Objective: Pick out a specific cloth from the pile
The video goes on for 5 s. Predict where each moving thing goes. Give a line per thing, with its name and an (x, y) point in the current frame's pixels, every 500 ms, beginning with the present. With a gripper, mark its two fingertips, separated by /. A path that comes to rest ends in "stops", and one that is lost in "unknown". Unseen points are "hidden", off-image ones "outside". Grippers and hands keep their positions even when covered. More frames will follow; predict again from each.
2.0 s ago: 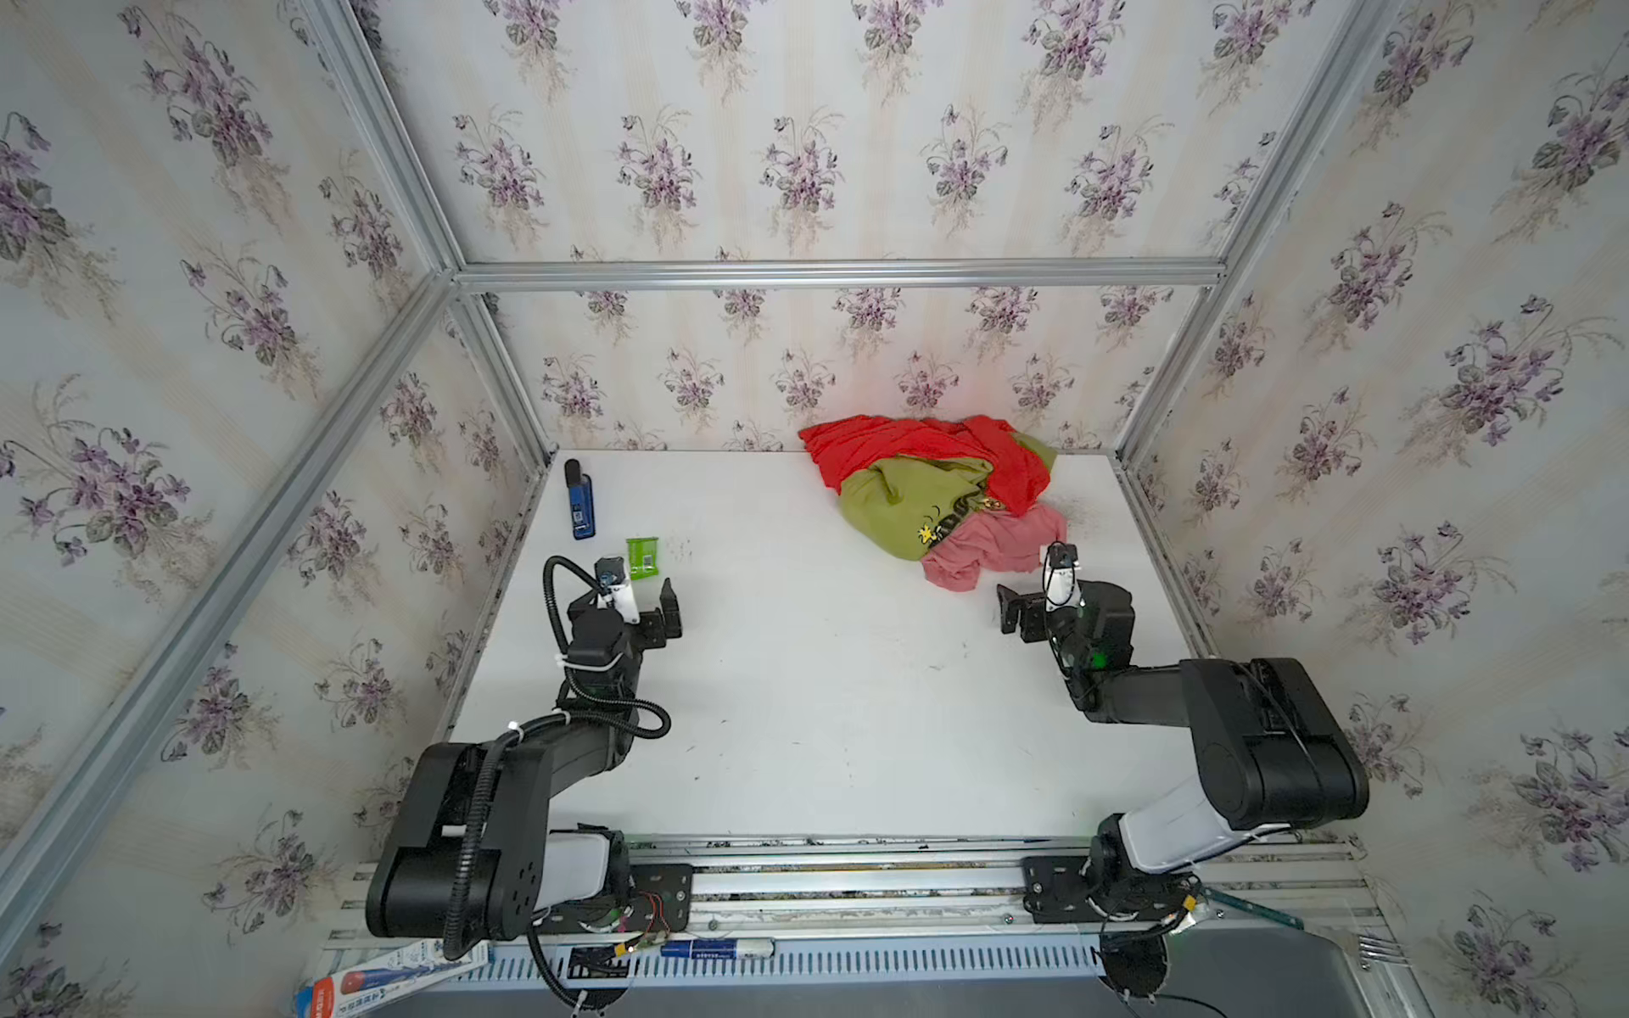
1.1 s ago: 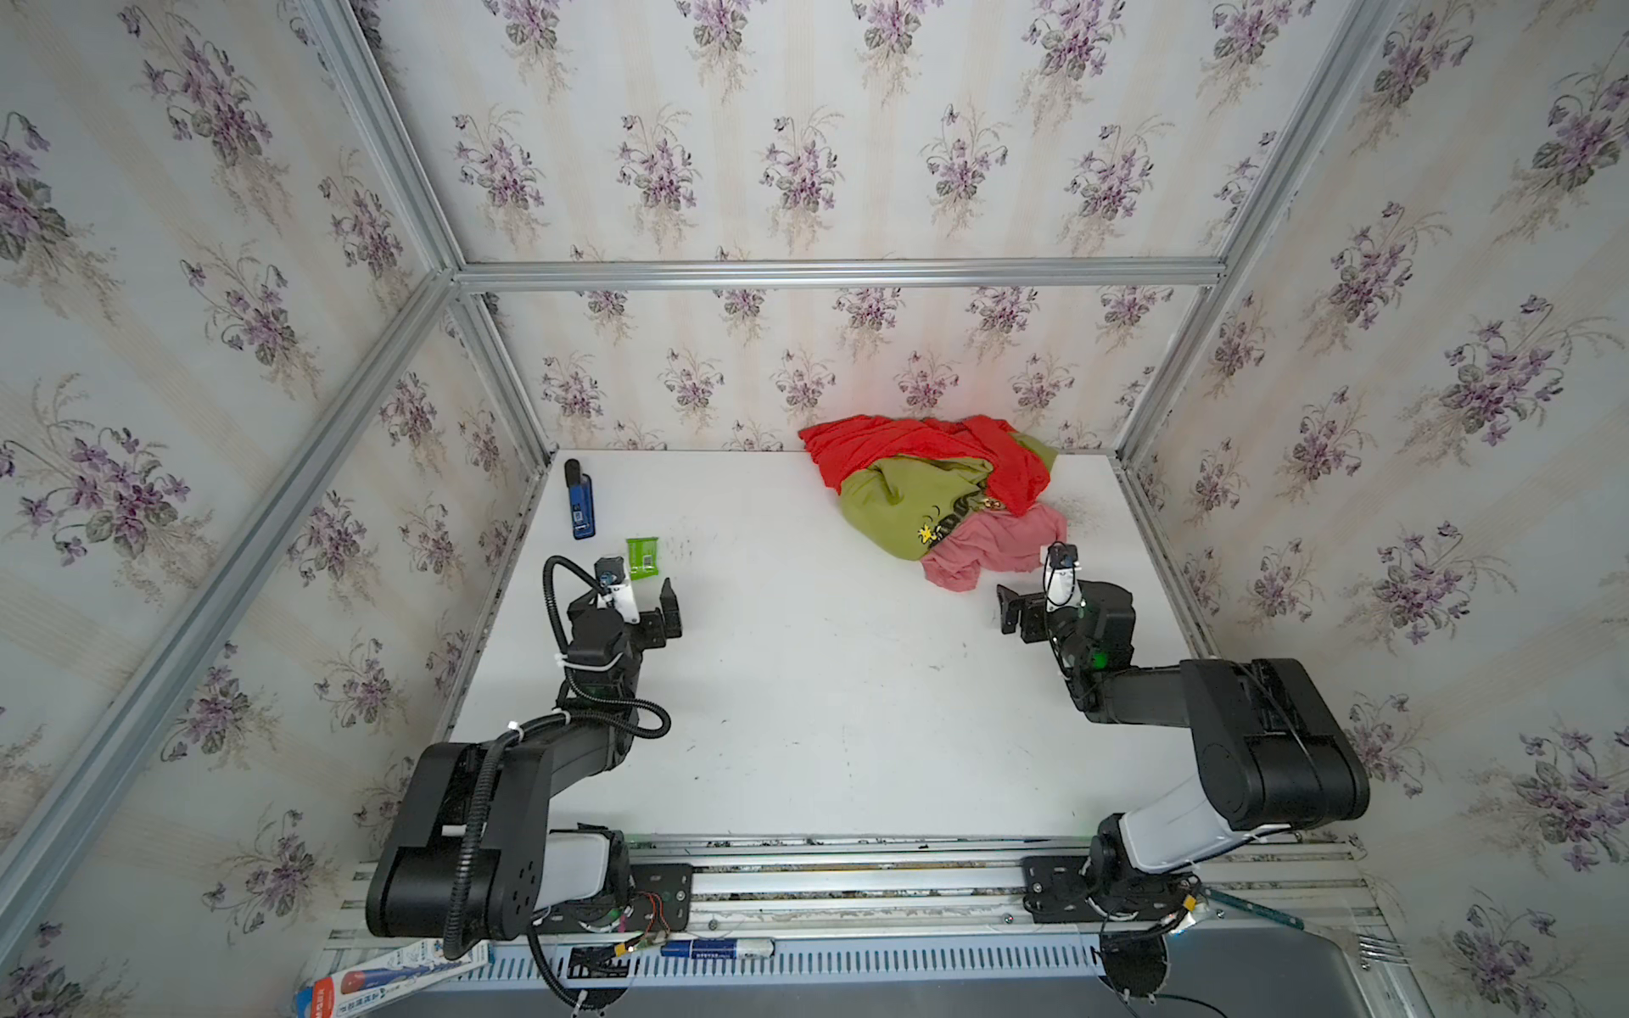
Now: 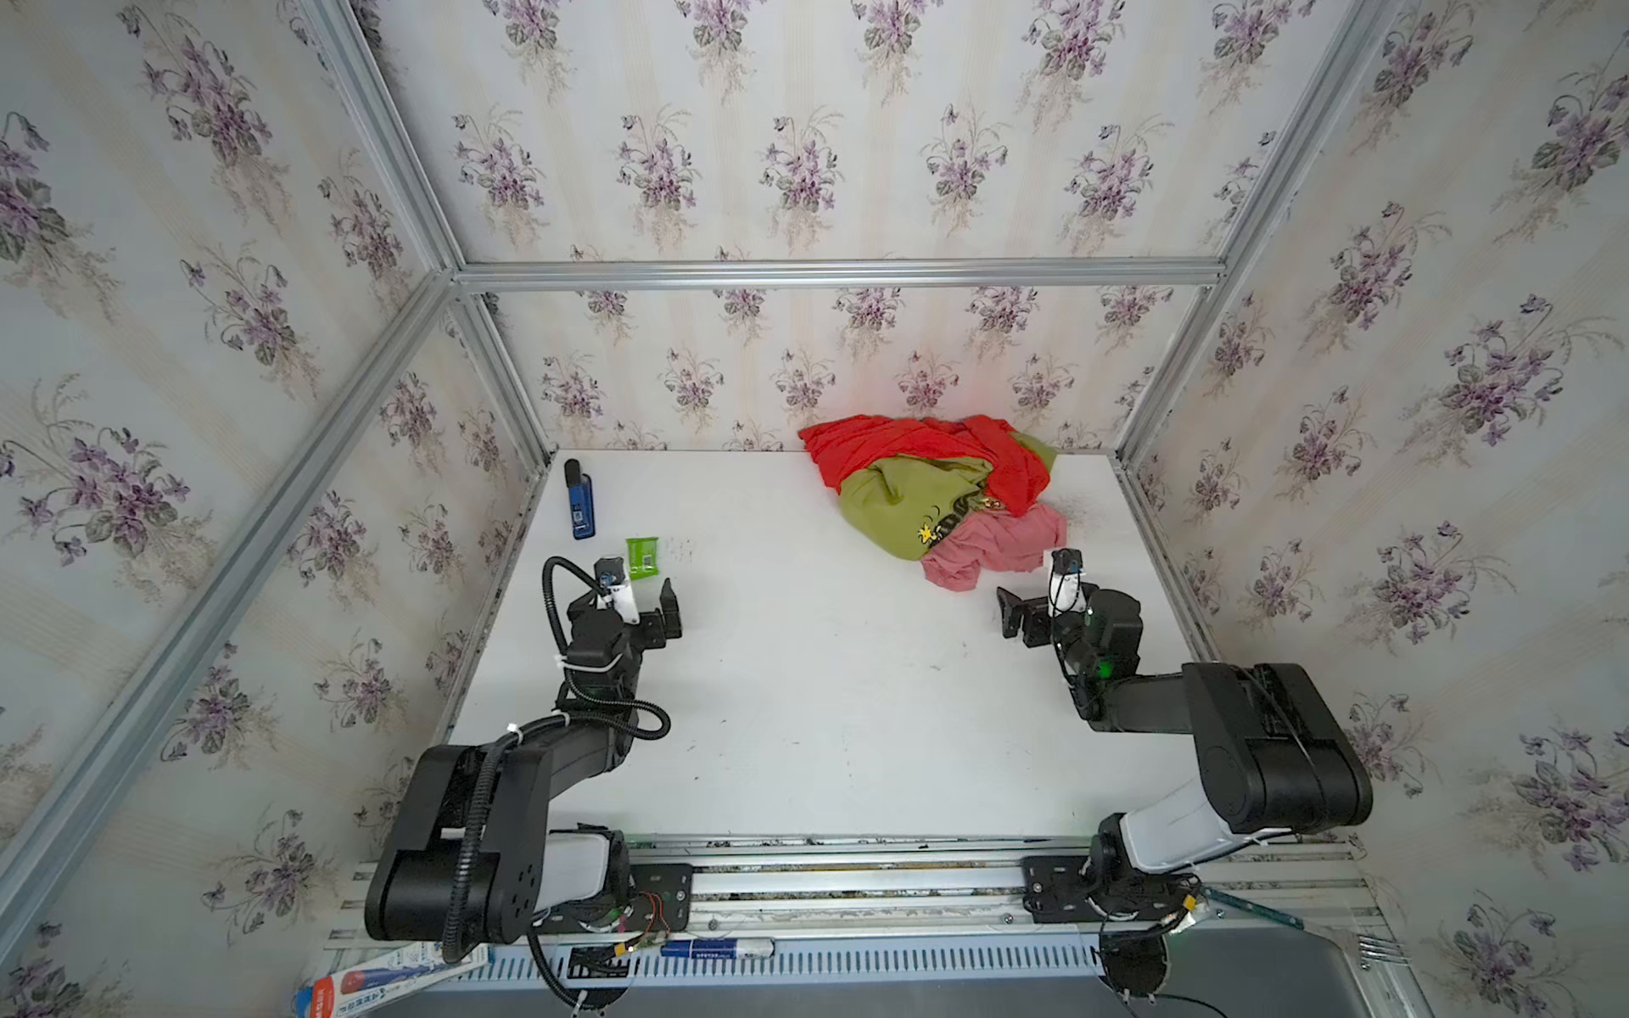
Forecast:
robot's left gripper: (603, 588)/(667, 584) (603, 588)/(668, 584) (586, 564)/(654, 556) (579, 549)/(647, 530) (680, 539)/(741, 525) (759, 527)/(810, 516) (786, 526)/(834, 512) stops
robot's right gripper: (997, 591)/(1053, 581) (997, 591)/(1053, 581) (1016, 547)/(1077, 543) (1042, 515)/(1104, 532) (1053, 527)/(1105, 553) (1060, 525)/(1094, 546) (1050, 519)/(1077, 534) (1038, 525)/(1060, 539) (1033, 527)/(1044, 535) (1036, 509)/(1038, 512) (1038, 487)/(1040, 489)

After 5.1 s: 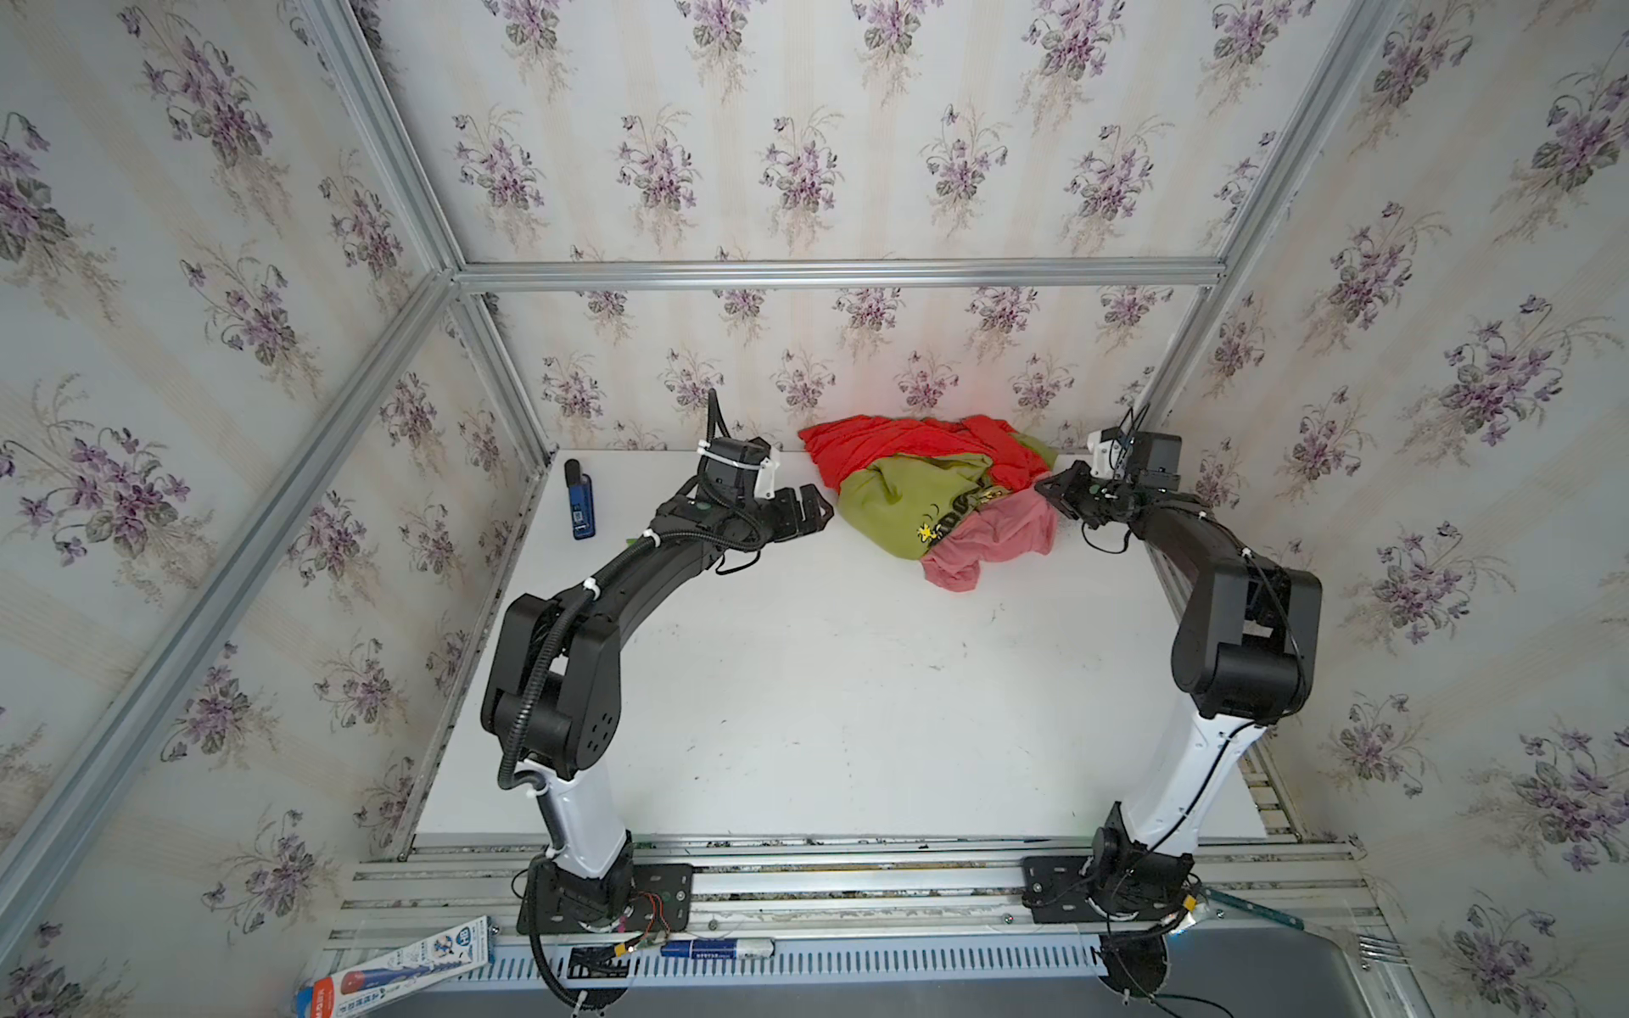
robot's right gripper: (1037, 484)/(1039, 486) (1028, 462)/(1030, 464) (1025, 449)/(1027, 451) (1018, 443)/(1020, 445) (1019, 424)/(1021, 426) (1023, 415)/(1025, 417) (1025, 404)/(1028, 406) (1028, 395)/(1031, 397) (1039, 383)/(1041, 385) stops

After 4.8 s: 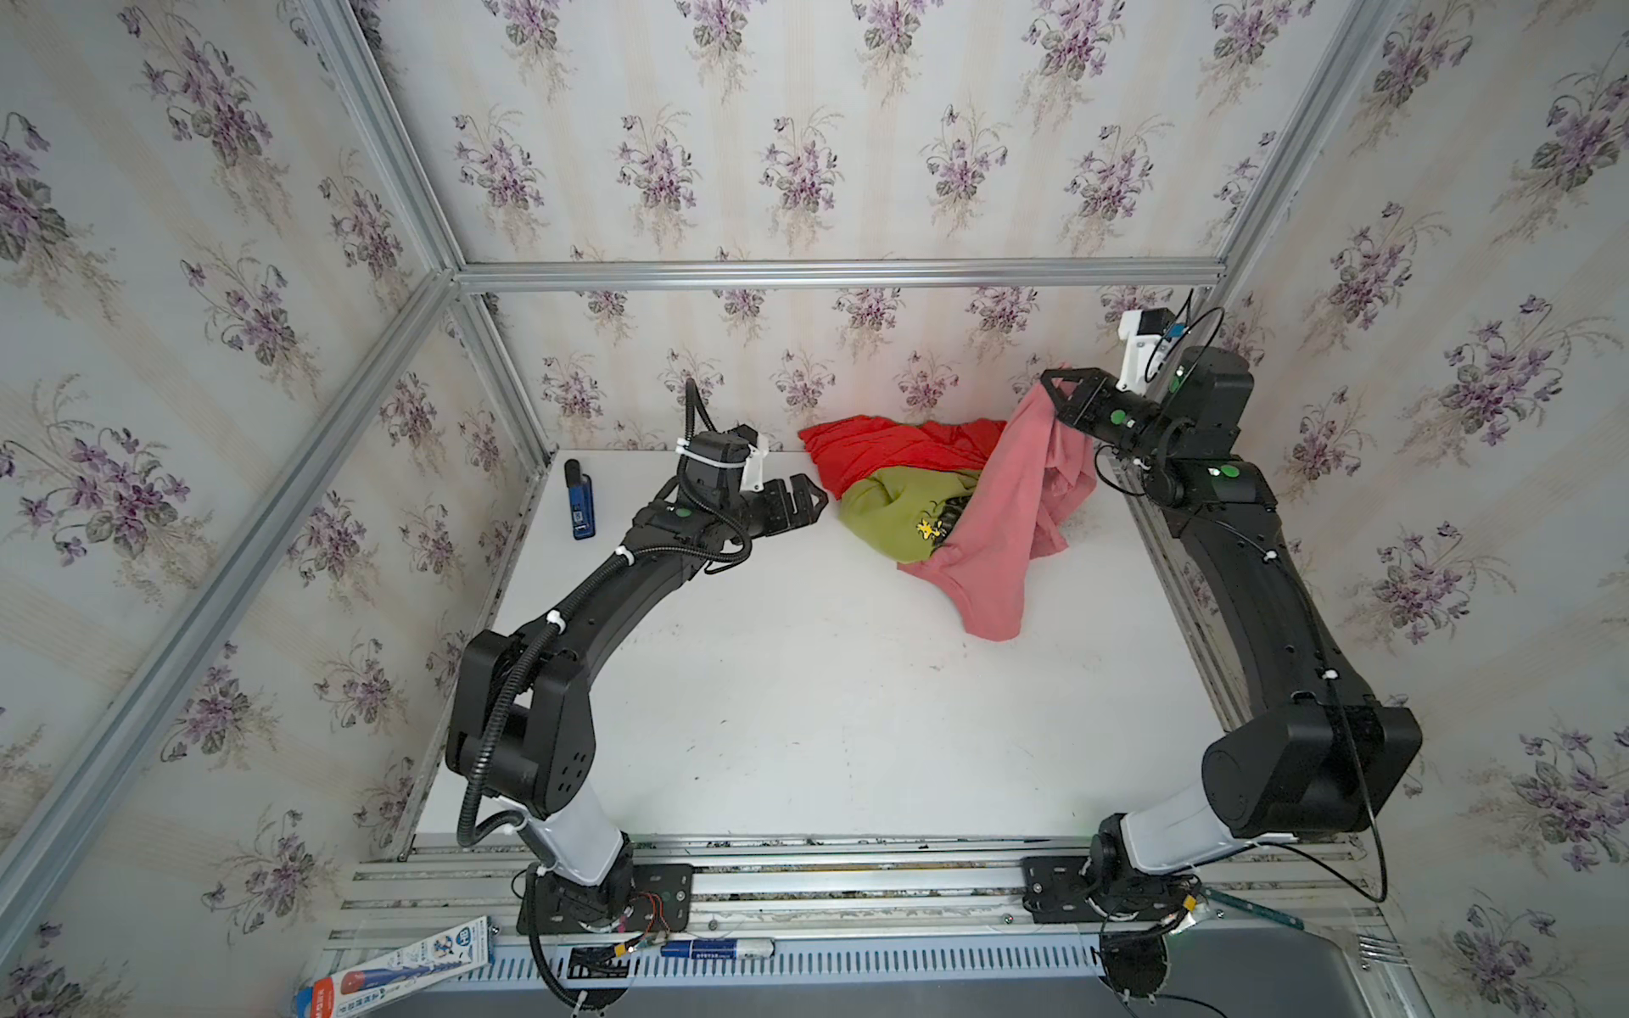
pink cloth: (1008, 512) (1009, 511) (1013, 509) (1016, 506) (1014, 504) (1007, 506) (1001, 505) (986, 510) (962, 538) (916, 562) (863, 606)
robot's left gripper: (775, 515)/(826, 499) (776, 514)/(826, 498) (776, 515)/(826, 499) (775, 513)/(826, 497) (774, 513)/(825, 497) (771, 505)/(822, 490) (770, 495)/(821, 481) (779, 484)/(828, 475) (775, 467)/(823, 473) (790, 462)/(832, 505) (809, 456)/(852, 518)
robot's right gripper: (1044, 374)/(1046, 375) (1042, 373)/(1045, 375) (1046, 367)/(1049, 368) (1049, 357)/(1052, 358) (1053, 350)/(1056, 351) (1052, 346)/(1055, 346) (1063, 335)/(1066, 335) (1062, 320)/(1063, 320) (1024, 343)/(1024, 342) (950, 386)/(950, 384) (884, 431)/(882, 429)

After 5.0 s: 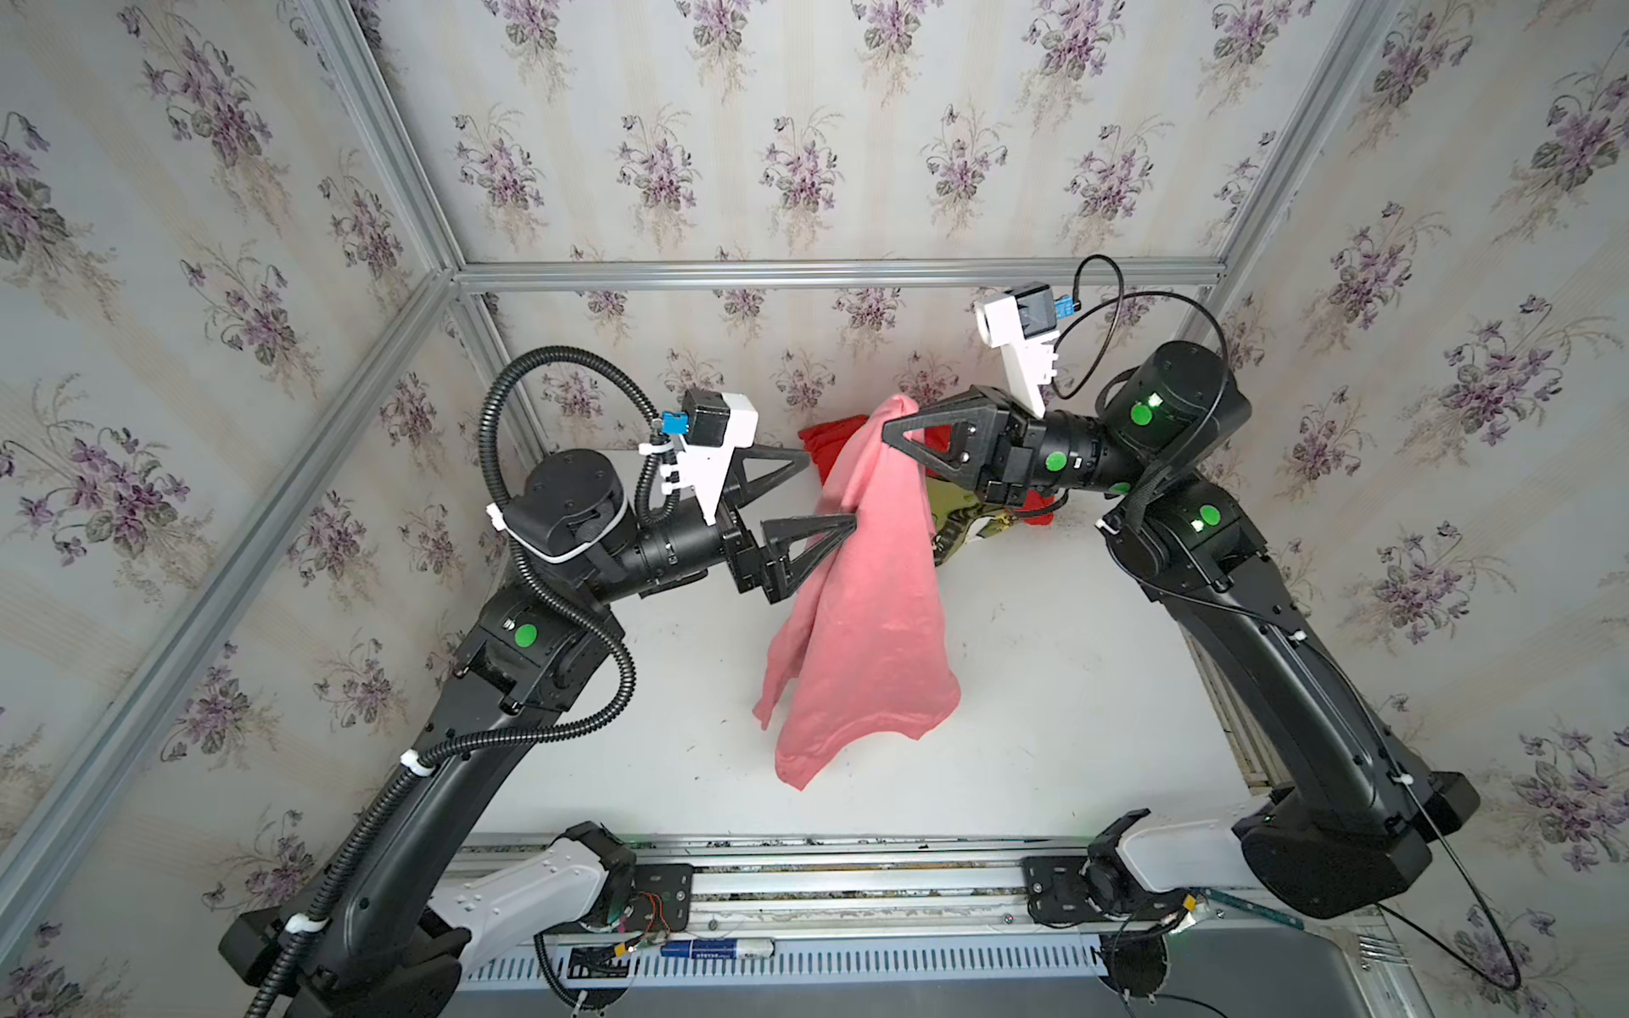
pink cloth: (863, 606) (844, 618) (837, 624) (835, 631) (832, 646) (869, 661) (874, 676) (852, 670) (825, 648) (814, 654) (817, 671)
robot's left gripper: (808, 456)/(852, 518) (835, 463)/(865, 508) (844, 481)/(854, 496) (836, 499)/(843, 509) (836, 514)/(843, 525) (875, 521)/(880, 530) (898, 545)/(903, 552) (852, 537)/(858, 542) (811, 517)/(816, 520) (810, 525)/(816, 528) (831, 572)/(837, 576)
robot's right gripper: (884, 431)/(882, 428) (837, 458)/(836, 455) (837, 461)/(834, 452) (878, 505)/(886, 464) (918, 606)/(954, 547) (976, 644)/(1028, 585) (1000, 626)/(1067, 580) (989, 624)/(1055, 579) stops

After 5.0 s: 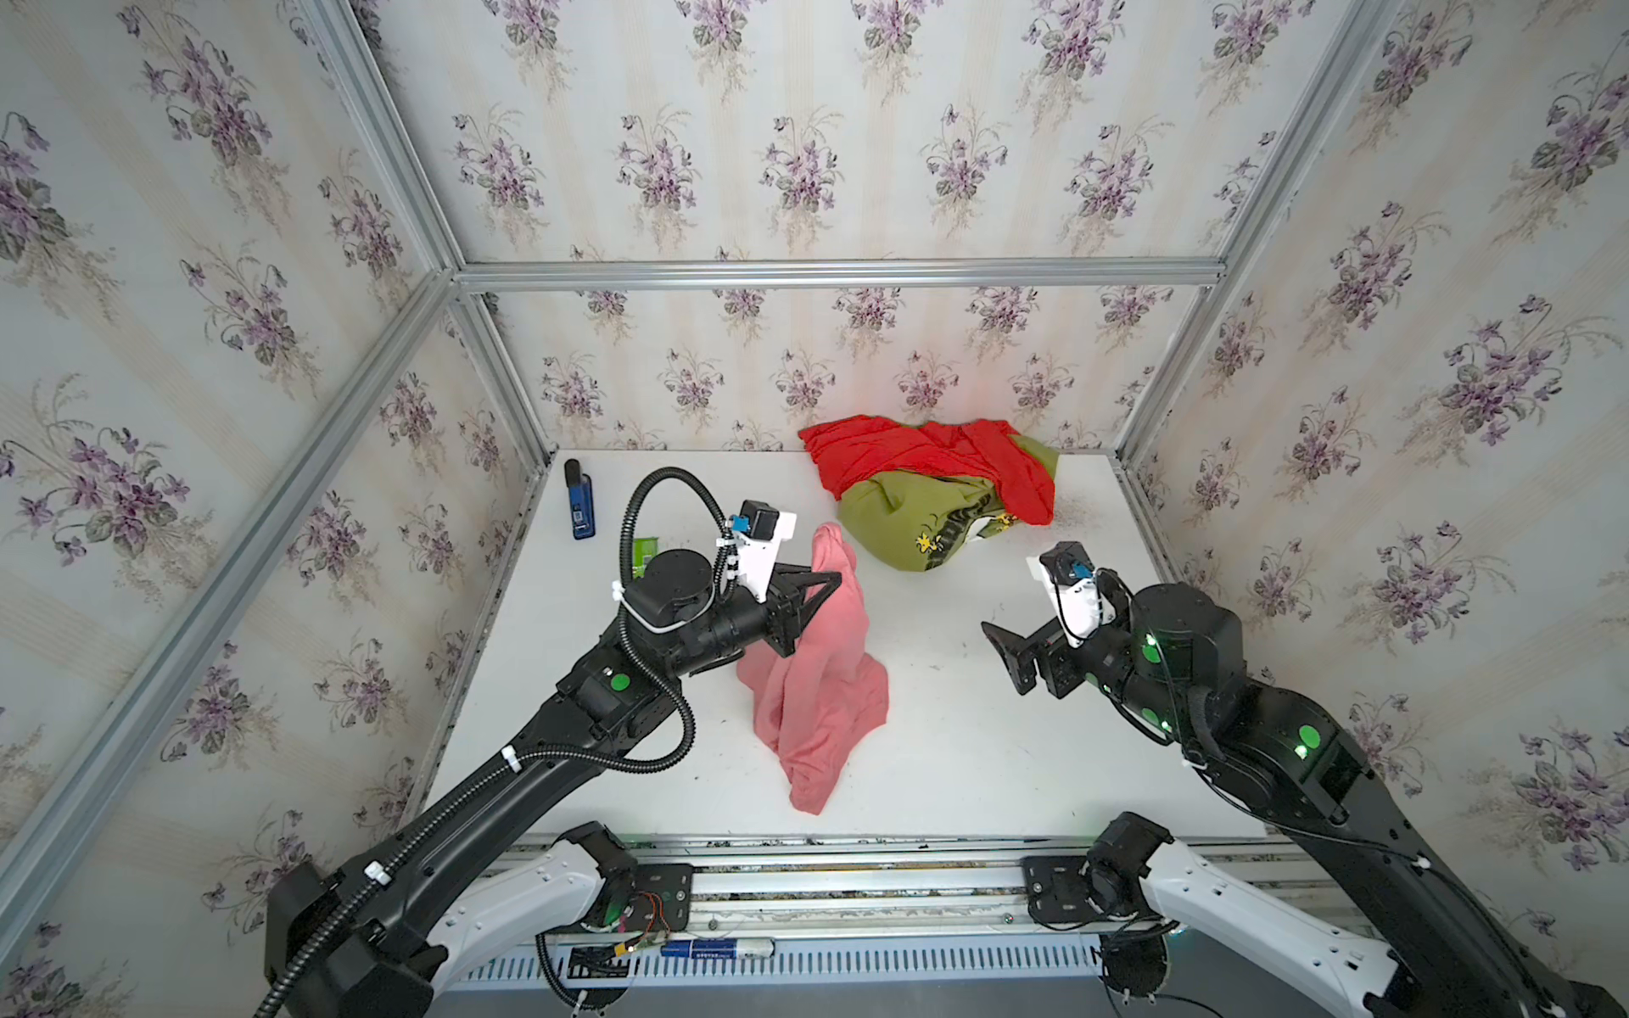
pink cloth: (817, 672) (830, 697) (830, 706) (821, 708) stops
robot's left gripper: (834, 574)/(839, 578) (881, 633)/(887, 637) (885, 659)/(890, 662) (855, 648)/(861, 650) (817, 653)/(822, 654) (800, 666)/(806, 666) (781, 673)/(805, 672) (749, 667)/(803, 663) (700, 631)/(762, 623) (608, 608)/(675, 604) (601, 587)/(666, 583)
robot's right gripper: (984, 624)/(1050, 578) (996, 635)/(1063, 590) (1003, 646)/(1071, 604) (979, 661)/(1041, 620) (952, 667)/(1008, 626) (940, 674)/(993, 635) (934, 681)/(985, 645) (934, 680)/(985, 645) (968, 657)/(1031, 628) (992, 634)/(1054, 615) (1016, 578)/(1079, 577)

